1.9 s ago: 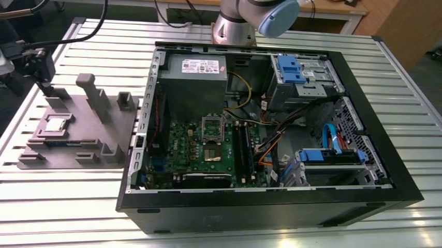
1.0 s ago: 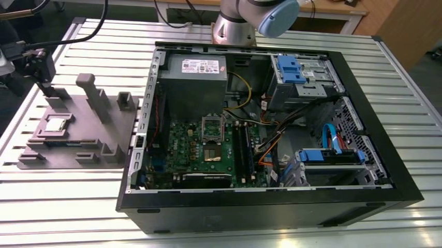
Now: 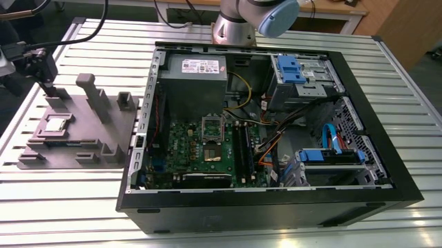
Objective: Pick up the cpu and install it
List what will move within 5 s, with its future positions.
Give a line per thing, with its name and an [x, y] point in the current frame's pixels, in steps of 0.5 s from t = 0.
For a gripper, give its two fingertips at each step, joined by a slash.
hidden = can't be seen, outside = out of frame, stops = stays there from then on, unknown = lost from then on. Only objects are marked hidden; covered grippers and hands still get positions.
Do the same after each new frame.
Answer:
gripper: [56, 99]/[28, 100] [57, 102]/[29, 103] [58, 105]/[30, 106] [60, 108]/[32, 109] [61, 109]/[33, 110] [61, 109]/[33, 110] [61, 109]/[33, 110] [61, 111]/[34, 112] [63, 113]/[36, 114] stops

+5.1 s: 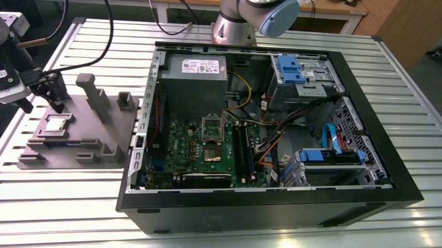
gripper: [65, 115]/[38, 116] [66, 116]/[39, 117] [66, 117]/[39, 118] [66, 118]/[39, 119] [65, 118]/[39, 119] [65, 118]/[39, 119] [66, 119]/[39, 120] [66, 119]/[40, 120] [67, 121]/[41, 122] [68, 122]/[43, 123] [70, 124]/[44, 125]

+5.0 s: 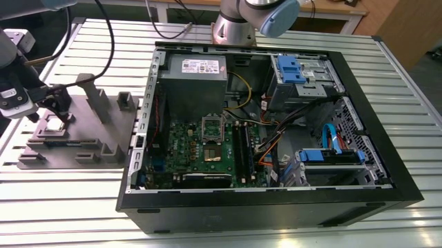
gripper: [70, 124]/[44, 125] [71, 125]/[46, 127] [72, 126]/[46, 127] [72, 126]/[47, 127] [72, 127]/[47, 128] [73, 128]/[48, 129] [73, 128]/[48, 129] [73, 129]/[49, 130] [73, 129]/[49, 130] [72, 130]/[51, 130] [70, 130]/[53, 130]

